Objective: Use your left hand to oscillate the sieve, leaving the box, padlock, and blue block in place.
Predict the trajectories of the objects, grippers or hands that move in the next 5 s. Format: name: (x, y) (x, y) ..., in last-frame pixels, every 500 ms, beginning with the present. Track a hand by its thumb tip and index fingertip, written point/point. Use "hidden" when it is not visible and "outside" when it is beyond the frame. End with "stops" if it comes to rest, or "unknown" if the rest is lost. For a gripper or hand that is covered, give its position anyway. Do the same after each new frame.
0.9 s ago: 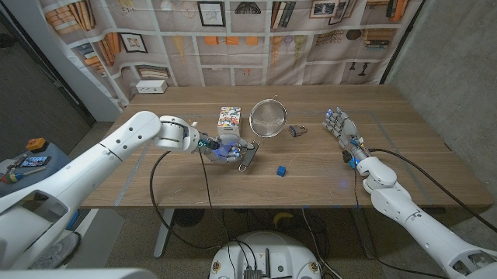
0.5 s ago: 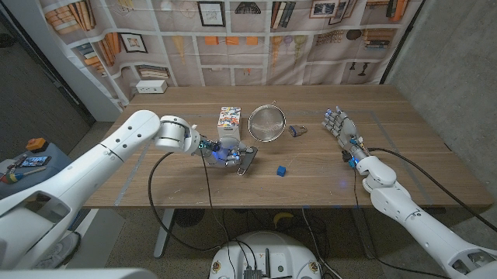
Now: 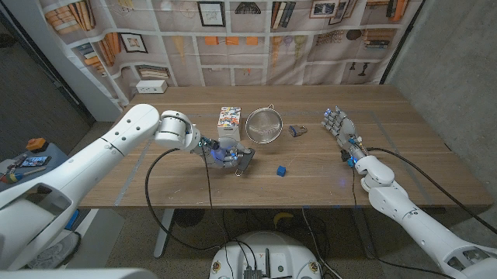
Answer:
metal sieve with black handle: (259, 136) (256, 137) (252, 139) (250, 141) stops
left robot hand: (250, 151)/(245, 153) (247, 153)/(243, 154) (244, 153)/(241, 156) (242, 155)/(240, 157) (242, 156)/(239, 158) (242, 156)/(240, 159) (242, 156)/(240, 159) (241, 154)/(240, 158) (238, 149)/(240, 156) (238, 145)/(238, 153) (238, 143)/(238, 152)

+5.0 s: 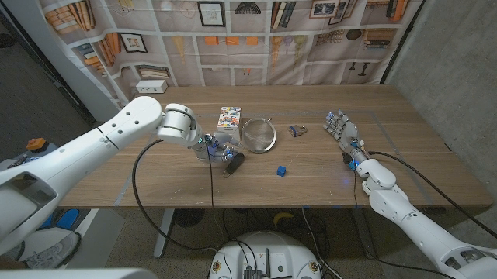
left robot hand: (238, 143)/(238, 152) (236, 143)/(232, 151) (234, 139)/(227, 148) (230, 135)/(223, 144) (224, 132)/(219, 145) (216, 130)/(215, 144) (209, 125)/(210, 138) (203, 120)/(205, 131) (201, 115)/(202, 125) (199, 111)/(199, 119) (198, 107)/(197, 115)

